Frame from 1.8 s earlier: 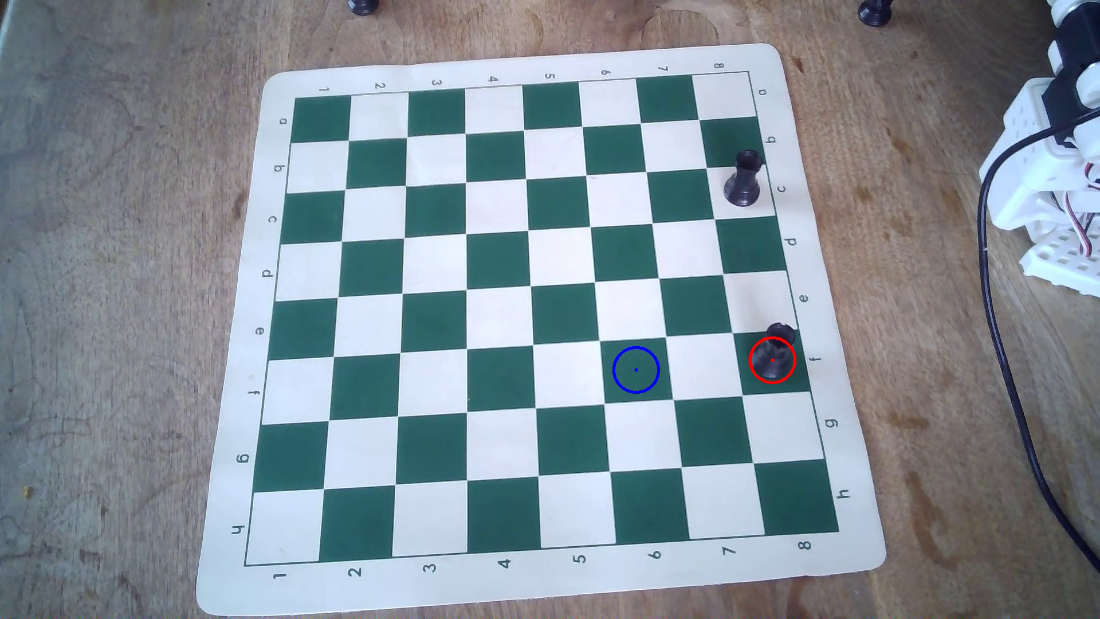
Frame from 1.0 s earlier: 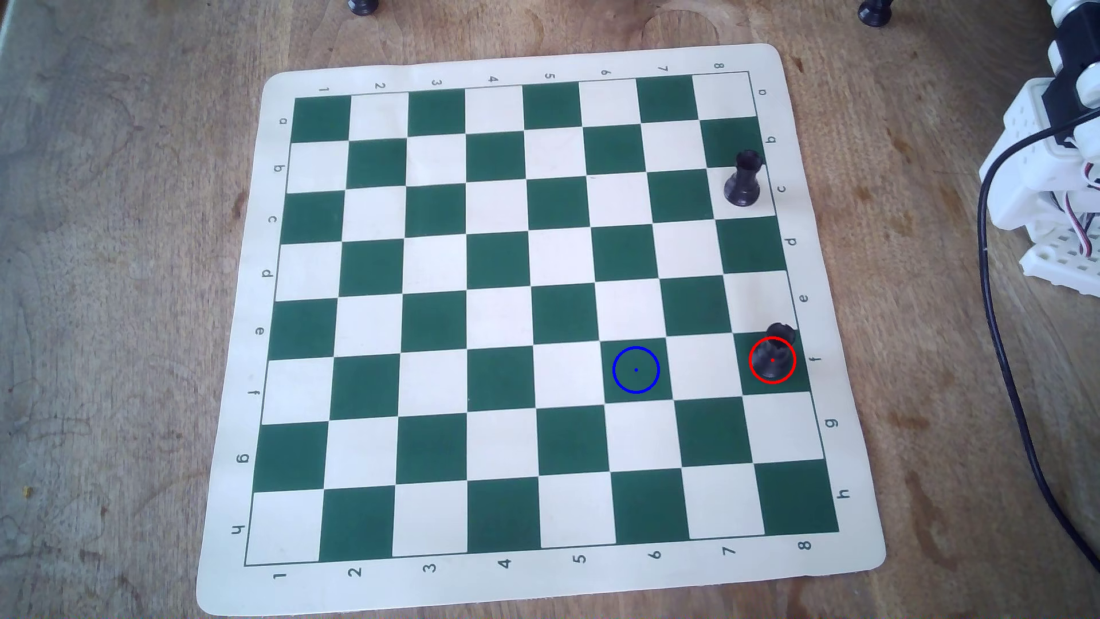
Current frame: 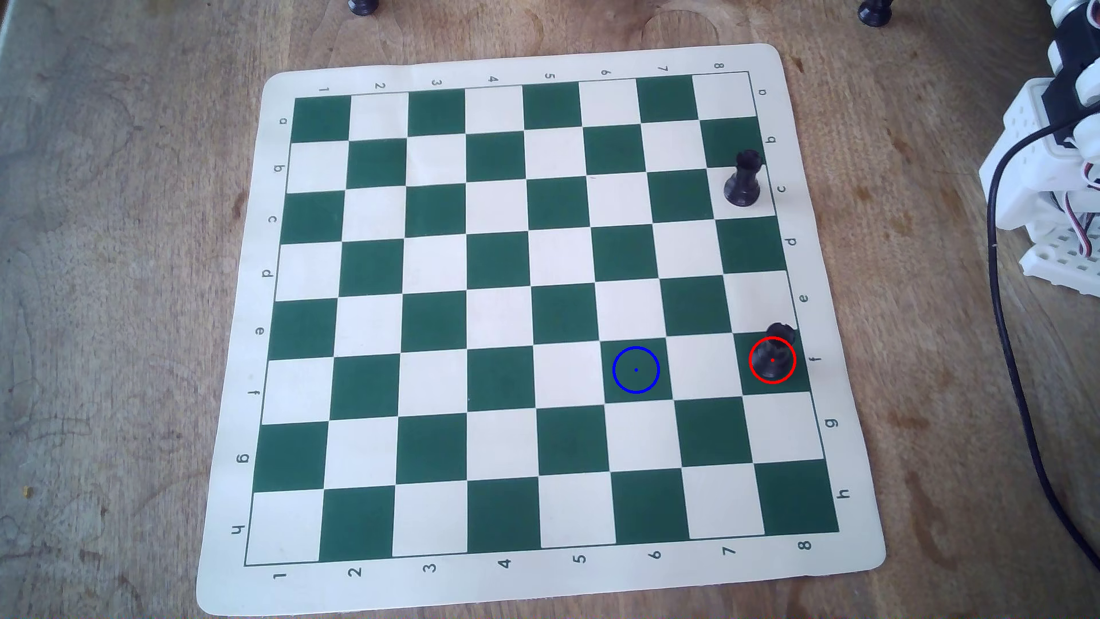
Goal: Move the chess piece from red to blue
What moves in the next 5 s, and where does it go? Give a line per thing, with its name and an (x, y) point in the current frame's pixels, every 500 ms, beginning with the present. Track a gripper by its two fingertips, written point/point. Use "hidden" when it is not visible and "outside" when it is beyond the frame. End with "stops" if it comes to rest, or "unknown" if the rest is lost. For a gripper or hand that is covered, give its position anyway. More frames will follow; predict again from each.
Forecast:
gripper: outside outside outside (826, 86)/(834, 144) (848, 205)/(860, 260) (802, 293)/(810, 338) (791, 322)/(802, 371) (783, 345)/(794, 390) (767, 351)/(775, 390) (750, 343)/(755, 376) (750, 342)/(755, 371)

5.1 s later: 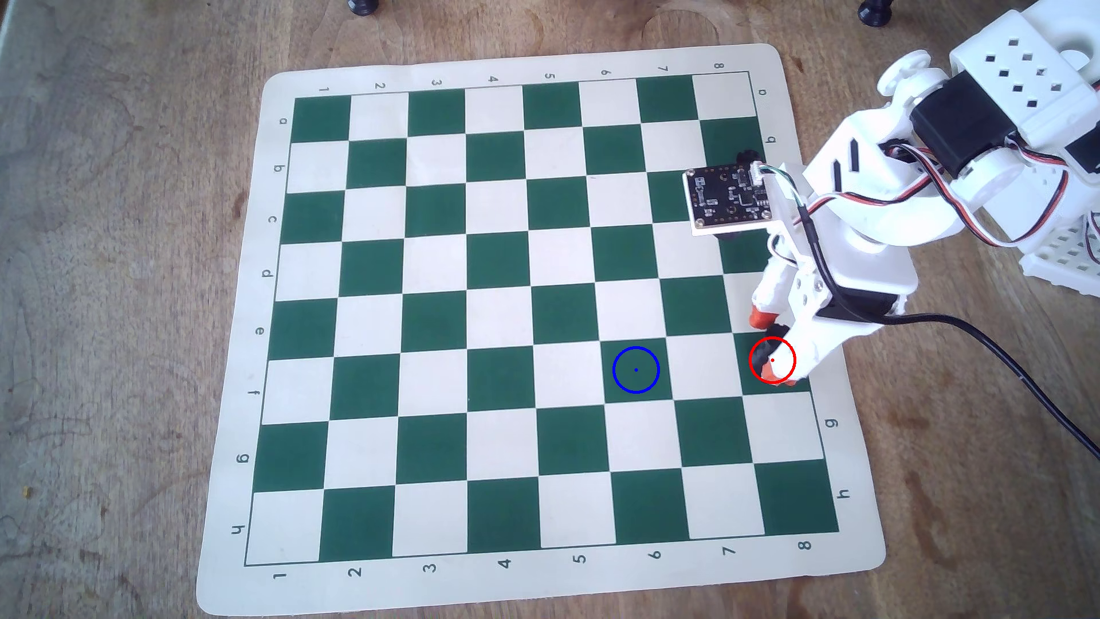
black chess rook: (775, 351) (774, 344) (782, 337) (749, 272) (661, 308) (633, 345) (640, 356) stops
gripper: (750, 342)/(755, 371) (756, 340)/(758, 350) (763, 337)/(765, 347) (760, 258)/(762, 268) (597, 278)/(596, 288) (632, 346)/(631, 356) (629, 355)/(629, 366) (624, 351)/(623, 362) (622, 348)/(620, 380) (657, 277)/(658, 325) (916, 157)/(927, 190)

